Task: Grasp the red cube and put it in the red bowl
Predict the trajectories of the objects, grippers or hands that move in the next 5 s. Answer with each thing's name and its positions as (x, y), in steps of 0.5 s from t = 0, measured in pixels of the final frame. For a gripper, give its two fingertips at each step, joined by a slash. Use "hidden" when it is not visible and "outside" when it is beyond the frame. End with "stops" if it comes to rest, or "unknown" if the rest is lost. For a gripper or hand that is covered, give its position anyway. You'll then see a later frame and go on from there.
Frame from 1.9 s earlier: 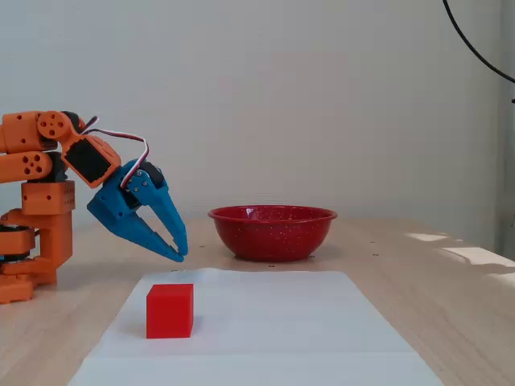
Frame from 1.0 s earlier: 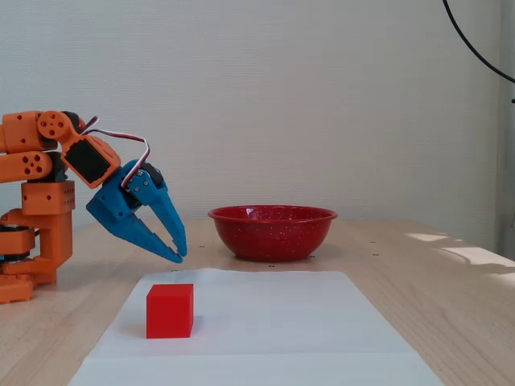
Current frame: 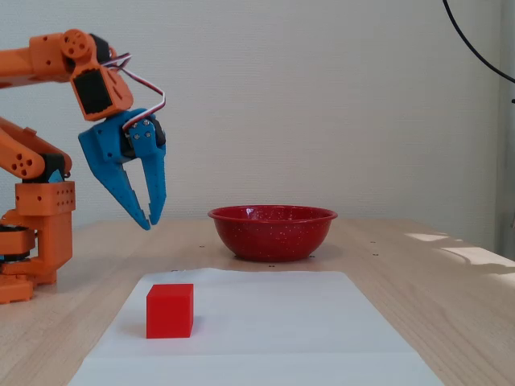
red cube: (170, 310) (170, 310) (170, 310) (170, 310) (170, 310) (170, 310) (170, 310) (170, 310) (187, 277) (207, 234) (228, 192)
blue robot gripper: (148, 229)/(154, 224) (138, 211)/(146, 207) (133, 218)/(171, 218) (125, 238)/(235, 217) (130, 280)/(262, 242) (127, 315)/(262, 277) (130, 330)/(264, 292) (130, 332)/(235, 317) (152, 297)/(235, 290) (179, 253)/(244, 249) (205, 208)/(253, 208)

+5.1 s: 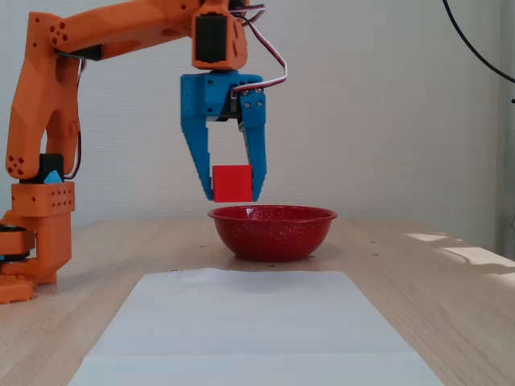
red cube: (233, 183) (249, 178) (266, 173) hidden hidden hidden hidden hidden hidden hidden hidden
blue robot gripper: (211, 199)/(255, 200) (233, 194)/(269, 189) (255, 188)/(283, 178) (272, 200)/(307, 175) (264, 191)/(269, 186) (230, 146)/(236, 142) (198, 164)/(203, 158) (215, 204)/(218, 197) (233, 196)/(233, 189) (190, 250)/(193, 243) (182, 261)/(185, 254)

